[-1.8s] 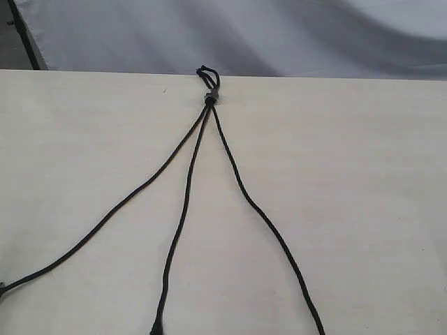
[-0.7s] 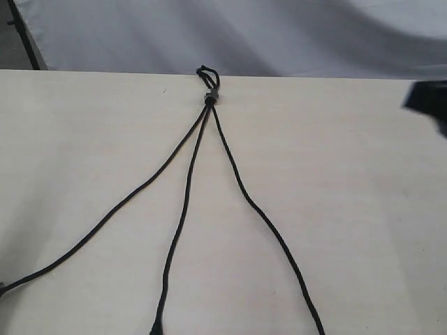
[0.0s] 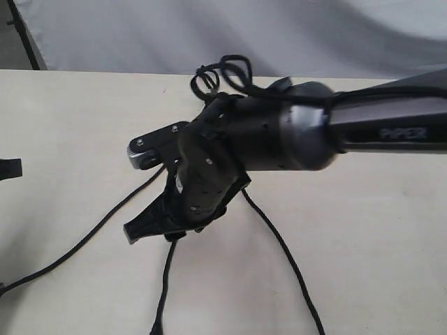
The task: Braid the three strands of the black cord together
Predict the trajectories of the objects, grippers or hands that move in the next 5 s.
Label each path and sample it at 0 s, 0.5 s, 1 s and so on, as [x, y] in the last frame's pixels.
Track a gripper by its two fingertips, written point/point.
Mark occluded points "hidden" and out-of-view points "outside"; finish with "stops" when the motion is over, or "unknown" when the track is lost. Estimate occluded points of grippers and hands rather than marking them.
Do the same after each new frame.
black three-strand cord: [187, 199] [190, 197] [197, 192] [210, 184] [209, 192] [205, 186] [203, 177] [206, 185] [208, 193] [208, 193] [203, 193]
robot's left gripper: outside outside outside outside outside outside outside outside [36, 179]/[37, 179] [186, 231]/[212, 249] [211, 260]/[215, 263]
robot's right gripper: [169, 231]/[194, 218] [154, 263]/[184, 247] [189, 220]/[190, 219] [283, 189]/[285, 188] [266, 241]/[267, 241] [196, 223]/[198, 222] [304, 117]/[305, 117] [353, 178]/[355, 178] [326, 166]/[367, 160] [352, 86]/[401, 79] [350, 82]/[398, 73]

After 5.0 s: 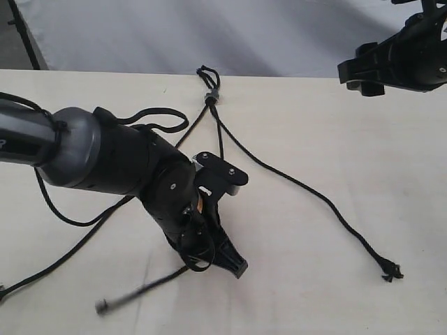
black three-strand cord: [203, 193] [187, 183] [190, 190] [192, 197] [192, 200] [190, 200] [190, 200] [190, 200] [194, 195] [204, 186] [206, 191]
robot's left gripper: [211, 260]/[215, 263] [143, 199]/[144, 200] [87, 227]/[88, 228] [185, 263]/[186, 264] [83, 177]/[84, 178] [79, 195]/[101, 206] [55, 142]/[94, 158] outside/[39, 136] outside/[41, 133] outside/[45, 132] [5, 120]/[52, 132]
robot's right gripper: [350, 82]/[398, 73] [349, 78]/[397, 70] [343, 79]/[390, 71] [343, 79]/[390, 70] [343, 79]/[390, 70] [343, 79]/[390, 70] [255, 127]/[298, 118] [147, 269]/[188, 244] [184, 257]/[186, 255] [253, 171]/[254, 170] [273, 208]/[274, 207]

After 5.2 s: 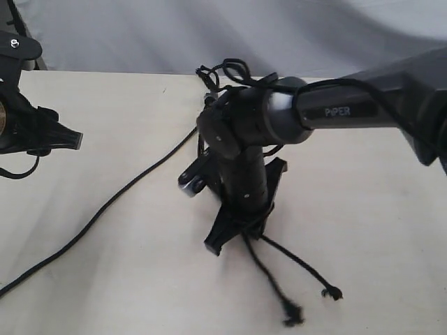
black three-strand cord: [205, 197] [209, 193] [213, 188] [218, 184] [220, 184] [221, 184] [220, 184] [212, 184] [204, 184] [195, 175] [189, 172]
robot's left gripper: [5, 120]/[52, 132] [5, 120]/[52, 132] [5, 120]/[52, 132] [7, 119]/[53, 132] [32, 122]/[76, 132] [160, 189]/[193, 209] [259, 220]/[292, 242] [274, 254]/[276, 256] [231, 234]/[233, 236] [209, 144]/[211, 146] [204, 121]/[206, 123]
robot's right gripper: [254, 239]/[255, 238] [238, 180]/[239, 178] [326, 119]/[328, 118] [321, 176]/[322, 175] [321, 181]/[337, 173] [320, 114]/[372, 96] [380, 110]/[441, 99] [372, 102]/[431, 97] [368, 101]/[426, 96] [301, 149]/[339, 128] [313, 142]/[313, 142]

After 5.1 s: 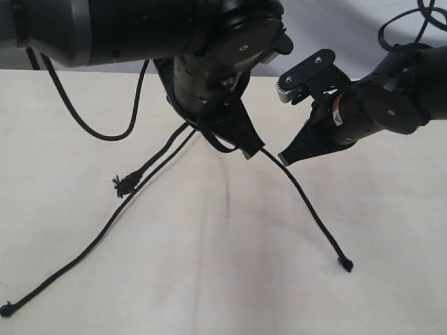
black three-strand cord: [189, 172] [179, 177] [178, 185] [211, 201] [214, 202] [214, 202] [213, 202] [204, 198] [195, 193] [191, 191] [191, 191]
robot's left gripper: [201, 119]/[203, 121] [118, 154]/[120, 156] [115, 217]/[116, 218] [179, 282]/[180, 283] [110, 181]/[111, 182] [159, 263]/[166, 270] [168, 271]/[188, 288] [135, 209]/[137, 209] [91, 218]/[92, 218] [71, 203]/[108, 213] outside/[44, 129]
robot's right gripper: [314, 141]/[314, 141] [311, 146]/[311, 146] [307, 142]/[307, 142] [306, 120]/[306, 120] [306, 116]/[306, 116] [304, 114]/[304, 114] [303, 113]/[303, 113] [303, 113]/[303, 113] [303, 113]/[303, 113] [294, 124]/[294, 124] [180, 235]/[183, 233]

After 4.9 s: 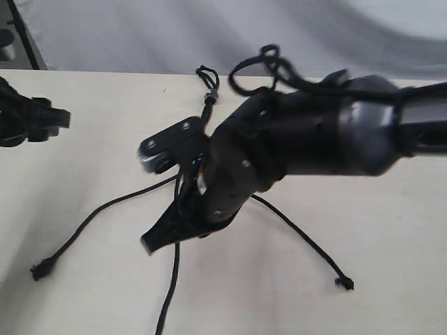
black three-strand cord: [191, 191] [191, 191] [198, 193] [195, 199] [192, 205] [193, 202] [203, 195] [205, 198] [205, 198] [203, 198] [194, 194]
robot's left gripper: [14, 125]/[59, 128] outside/[18, 131] outside/[18, 131] outside/[18, 131] outside/[18, 131] outside/[18, 131] outside/[18, 131] [53, 141]/[95, 147] [186, 238]/[219, 270] [202, 268]/[212, 277] [171, 218]/[172, 220]
robot's right gripper: [195, 222]/[196, 222] [153, 282]/[185, 260] [177, 254]/[178, 252] [270, 179]/[271, 178] [271, 228]/[272, 227] [229, 214]/[230, 213] [282, 193]/[283, 192] [271, 148]/[307, 127] [329, 97]/[375, 82] stops

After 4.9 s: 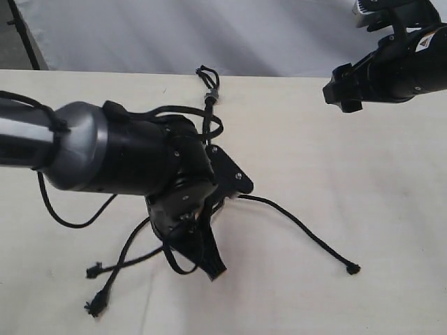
black three-strand cord: [196, 196] [186, 188] [189, 192] [196, 193] [203, 195] [206, 195] [206, 195] [207, 195] [207, 187] [214, 191] [200, 201]
robot's left gripper: [181, 238]/[183, 240] [131, 198]/[132, 199] [148, 236]/[149, 237] [174, 232]/[176, 233] [156, 219]/[159, 222] [137, 177]/[165, 195] [82, 120]/[83, 120] [79, 112]/[79, 112] stops
robot's right gripper: [328, 95]/[374, 81] [328, 95]/[374, 80] [328, 94]/[374, 79] [328, 94]/[374, 79] [327, 94]/[374, 80] [293, 130]/[337, 115] [162, 265]/[200, 219] [180, 305]/[211, 268] [253, 192]/[254, 191] [277, 205]/[278, 204] [238, 252]/[239, 251]

